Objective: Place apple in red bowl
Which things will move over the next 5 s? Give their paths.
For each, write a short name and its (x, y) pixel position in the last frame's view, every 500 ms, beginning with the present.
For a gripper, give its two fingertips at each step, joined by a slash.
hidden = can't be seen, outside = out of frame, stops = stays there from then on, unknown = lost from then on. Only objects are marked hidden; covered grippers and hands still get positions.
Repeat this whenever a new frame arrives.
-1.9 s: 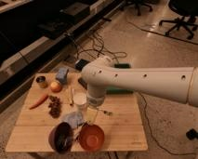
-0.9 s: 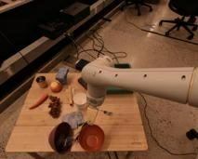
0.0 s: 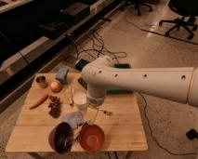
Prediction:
robot's right gripper: (90, 121)/(96, 99) (88, 120)/(97, 99) (91, 116)/(104, 95) (91, 116)/(103, 95) (90, 116)/(103, 95) (74, 114)/(86, 93) (64, 103)/(77, 83) (67, 97)/(80, 78) stops

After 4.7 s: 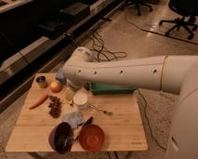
robot's right gripper: (68, 97)/(81, 78) (68, 97)/(81, 78) (68, 97)/(81, 78) (68, 97)/(81, 78) (68, 97)/(81, 78) (68, 97)/(81, 78) (68, 97)/(81, 78) (63, 91)/(74, 73) (59, 86)/(68, 71) (57, 88)/(65, 73) (54, 90)/(62, 75)

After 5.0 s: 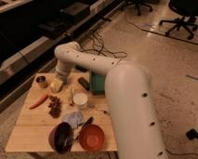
robot's right gripper: (54, 90)/(62, 75) (53, 92)/(60, 78) (52, 95)/(59, 81) (52, 95)/(58, 81) (52, 95)/(58, 81) (53, 93)/(58, 79) (52, 94)/(58, 80) (51, 95)/(56, 80) (50, 94)/(55, 80) (51, 91)/(54, 84) (51, 87)/(52, 86)

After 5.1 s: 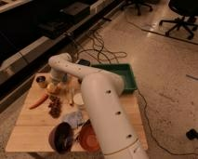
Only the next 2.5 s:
apple: (53, 88) (51, 85) (60, 92) (62, 94) (62, 95) (63, 105)
robot's right gripper: (51, 86)/(51, 85) (51, 82)/(51, 81) (60, 87)/(60, 86) (62, 90)/(62, 89) (61, 91)/(62, 89) (63, 101)/(63, 99)

